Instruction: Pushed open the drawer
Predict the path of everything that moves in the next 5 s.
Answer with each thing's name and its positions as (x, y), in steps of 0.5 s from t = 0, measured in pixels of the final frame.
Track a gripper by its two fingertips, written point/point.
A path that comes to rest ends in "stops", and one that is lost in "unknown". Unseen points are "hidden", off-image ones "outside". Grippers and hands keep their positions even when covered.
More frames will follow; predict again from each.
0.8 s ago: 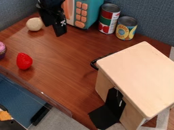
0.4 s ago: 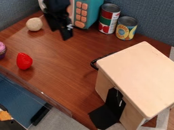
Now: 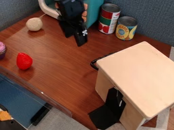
wooden drawer with red front: (133, 85) (133, 85) (133, 85) (133, 85) (133, 85) (130, 82) (124, 75) (121, 73) (117, 69) (112, 64) (108, 60)
black robot gripper: (82, 45)/(70, 36) (99, 52)/(86, 43) (110, 54)/(96, 45) (111, 59)/(98, 50) (106, 62)/(98, 56) (102, 60)/(98, 57) (95, 55)/(91, 52) (93, 52)/(89, 49) (90, 48)/(86, 45) (85, 43)/(81, 41) (82, 40)/(78, 37)

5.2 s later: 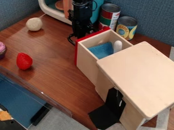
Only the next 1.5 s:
black robot gripper: (82, 39)/(78, 36) (85, 36)/(79, 31) (88, 34)/(80, 27) (91, 31)/(81, 22)

